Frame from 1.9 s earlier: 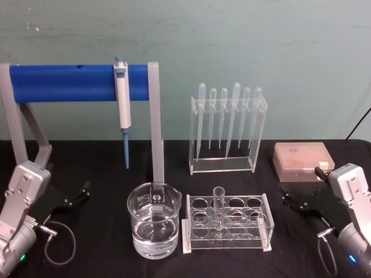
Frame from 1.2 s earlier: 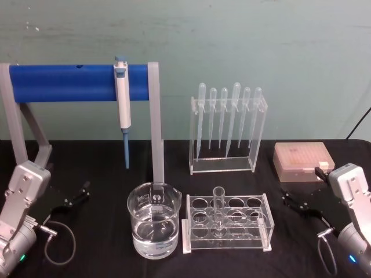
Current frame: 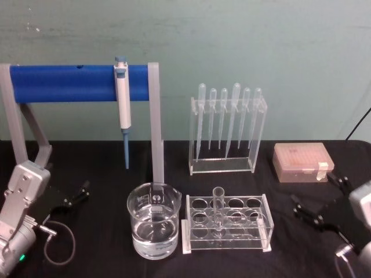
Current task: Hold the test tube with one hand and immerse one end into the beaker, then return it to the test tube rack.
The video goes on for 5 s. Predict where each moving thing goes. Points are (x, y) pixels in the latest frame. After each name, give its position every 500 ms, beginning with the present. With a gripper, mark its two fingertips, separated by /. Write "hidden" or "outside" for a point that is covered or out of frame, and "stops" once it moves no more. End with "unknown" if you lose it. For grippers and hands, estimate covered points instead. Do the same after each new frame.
glass test tube: (219, 212) (219, 212) (219, 212) (219, 212) (219, 212) (221, 210) (223, 203) (225, 186) (229, 173) (241, 169) (239, 171)
robot's right gripper: (295, 199)/(329, 177) (265, 228)/(297, 199) (220, 228)/(250, 194) (200, 216)/(230, 184) (202, 203)/(223, 183) (209, 197)/(217, 190) (210, 189)/(218, 182) (212, 167)/(220, 161) (217, 152)/(224, 146) (229, 147)/(236, 141) (228, 150)/(235, 144)

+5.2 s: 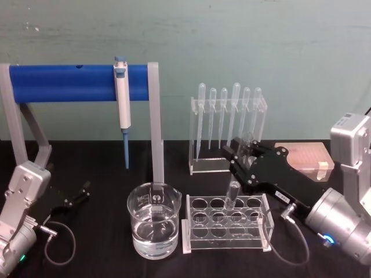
glass test tube: (238, 171) (203, 156) (170, 152) (157, 160) (153, 171) (153, 183) (153, 195) (153, 199) stops
robot's right gripper: (225, 150)/(233, 144) (187, 134)/(195, 128) (149, 129)/(157, 122) (140, 138)/(148, 131) (136, 157)/(144, 151) (138, 169)/(145, 163) (139, 177)/(146, 171) (138, 183)/(146, 177) stops

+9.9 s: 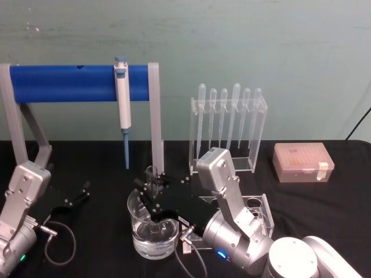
glass test tube: (153, 200) (153, 200) (153, 198) (150, 181) (149, 166) (151, 153) (166, 146) (197, 147) (218, 154) (225, 162) (227, 172)
robot's right gripper: (138, 183)/(146, 176) (138, 183)/(146, 176) (138, 181)/(146, 175) (133, 164)/(141, 157) (132, 148)/(140, 141) (133, 133)/(141, 126) (149, 122)/(157, 115) (183, 123)/(190, 117) (209, 132)/(217, 126) (212, 140)/(220, 134) (215, 150)/(222, 144)

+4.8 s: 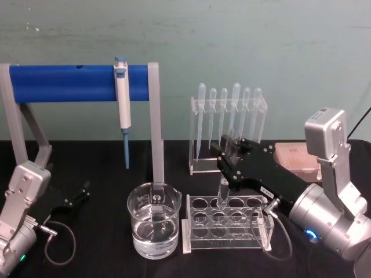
glass test tube: (228, 170) (227, 175) (226, 179) (225, 182) (224, 185) (223, 187) (223, 190) (222, 194) (221, 198) (220, 201) (220, 203)
robot's right gripper: (214, 147)/(222, 141) (214, 154)/(222, 148) (213, 158)/(221, 152) (212, 161)/(220, 156) (211, 164)/(219, 159) (210, 167)/(218, 162) (211, 170)/(219, 165) (210, 174)/(218, 169) (209, 178)/(216, 173) (208, 181)/(215, 176) (208, 183)/(216, 177)

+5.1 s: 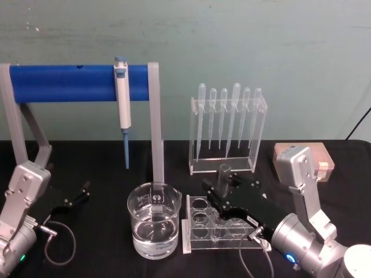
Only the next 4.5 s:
glass test tube: (220, 203) (224, 203) stops
robot's right gripper: (206, 183)/(217, 176) (199, 186)/(224, 169) (202, 175)/(233, 154) (212, 150)/(246, 131) (256, 133)/(292, 118) (304, 142)/(344, 130) (302, 172)/(340, 158) (295, 185)/(331, 169) stops

